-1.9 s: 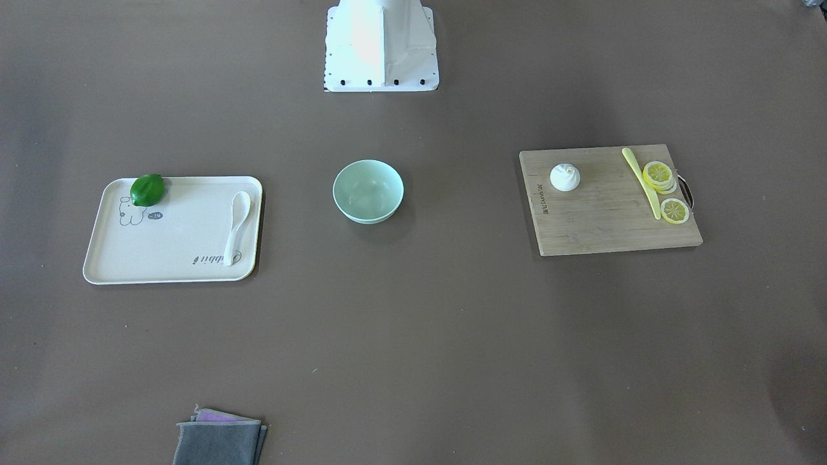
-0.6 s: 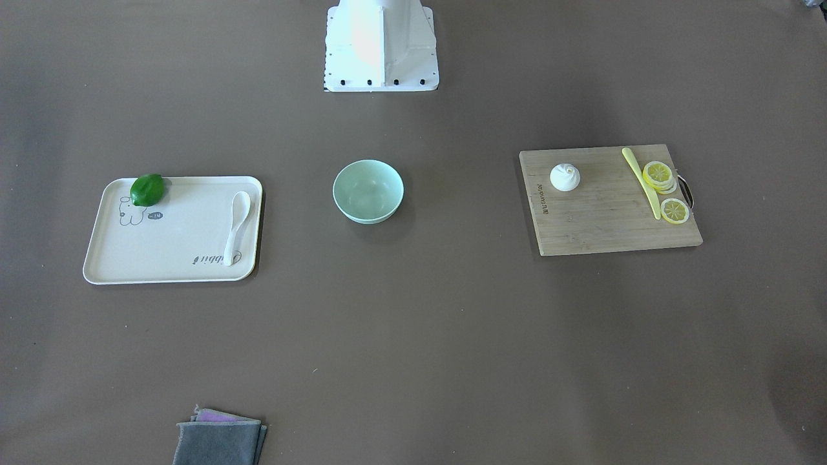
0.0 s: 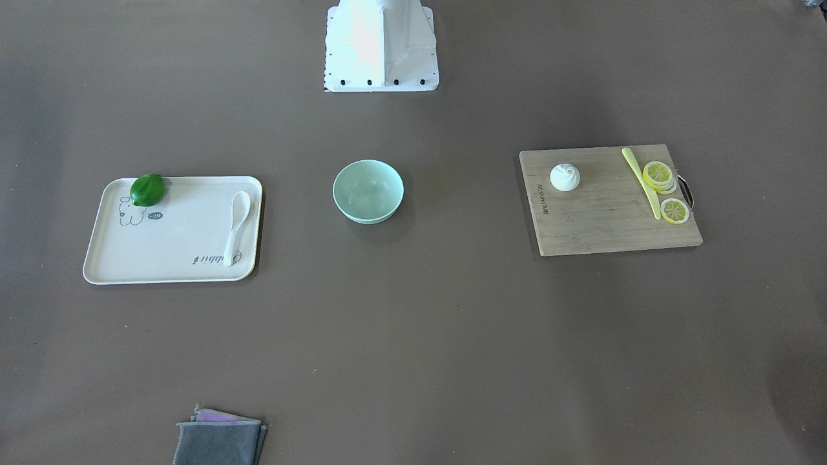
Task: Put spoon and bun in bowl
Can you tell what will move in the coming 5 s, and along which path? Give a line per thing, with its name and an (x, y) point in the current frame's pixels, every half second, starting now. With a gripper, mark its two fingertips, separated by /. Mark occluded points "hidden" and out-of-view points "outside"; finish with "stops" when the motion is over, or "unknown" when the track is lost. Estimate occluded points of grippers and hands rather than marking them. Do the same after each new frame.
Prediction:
white spoon: (238, 226) (238, 226) (238, 226) (238, 226) (238, 226) (238, 226) (238, 226) (237, 225) (234, 223) (232, 221) (258, 209)
robot's left gripper: outside outside (816, 220)/(764, 211) (743, 243)/(694, 233) (738, 258)/(688, 248) (739, 260)/(689, 250) (739, 260)/(689, 250) (739, 260)/(690, 251) (739, 260)/(689, 250) (736, 259)/(686, 249) (668, 239)/(622, 227)
robot's right gripper: outside outside outside (58, 200)/(2, 211) (173, 222)/(122, 222) (219, 237)/(174, 233) (237, 239)/(200, 237) (243, 239)/(208, 237) (231, 239)/(226, 238) (232, 237)/(228, 237) (256, 227)/(252, 227)

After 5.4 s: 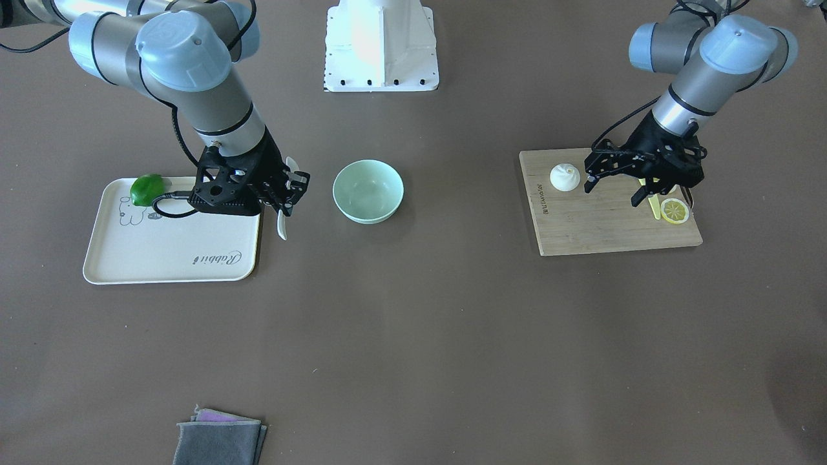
white spoon: (286, 196) (311, 190) (336, 184) (357, 183) (367, 199) (371, 207) stops
white bun: (565, 177) (564, 177) (564, 177) (563, 175) (561, 167) (536, 165) (492, 169) (436, 168) (372, 162) (364, 174) (360, 182)
robot's left gripper: (630, 204)/(587, 191) (595, 191)/(554, 179) (581, 187)/(547, 176) (568, 180)/(558, 177) (564, 169)/(558, 166) (564, 171)/(560, 170) (527, 180)/(523, 178) (432, 172)/(428, 171) (377, 167)/(372, 165) (369, 178)/(365, 177) (383, 191)/(354, 182)
robot's right gripper: (288, 212)/(283, 211) (319, 200)/(315, 200) (342, 194)/(338, 194) (359, 195)/(354, 195) (367, 210)/(363, 210) (385, 214)/(361, 215) (379, 204)/(329, 205) (304, 206)/(252, 210) (255, 209)/(202, 214) (245, 200)/(193, 206) (244, 197)/(192, 202)

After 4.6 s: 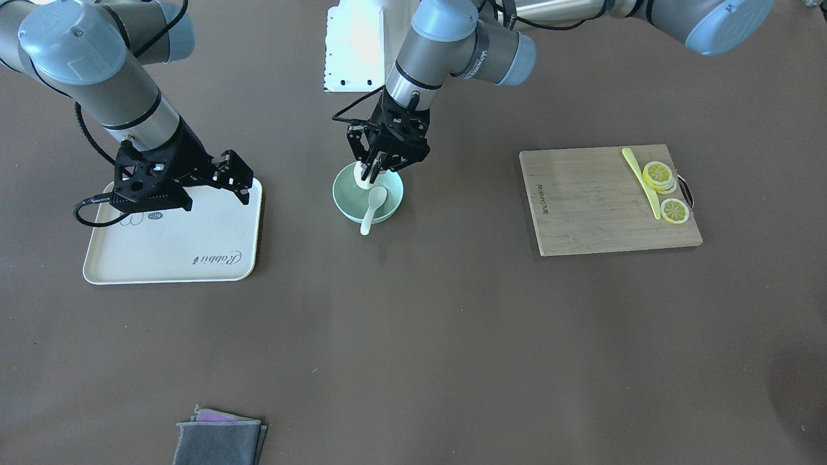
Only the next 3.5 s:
white bun: (363, 176) (359, 183) (355, 191) (351, 196) stops
robot's left gripper: (369, 180)/(364, 178) (388, 191)/(350, 179) (476, 209)/(429, 192) (624, 213)/(575, 198) (803, 201)/(746, 185) outside/(807, 177) outside outside
robot's right gripper: (244, 199)/(192, 205) (244, 197)/(191, 202) (197, 200)/(144, 206) (88, 204)/(30, 213) outside outside outside outside

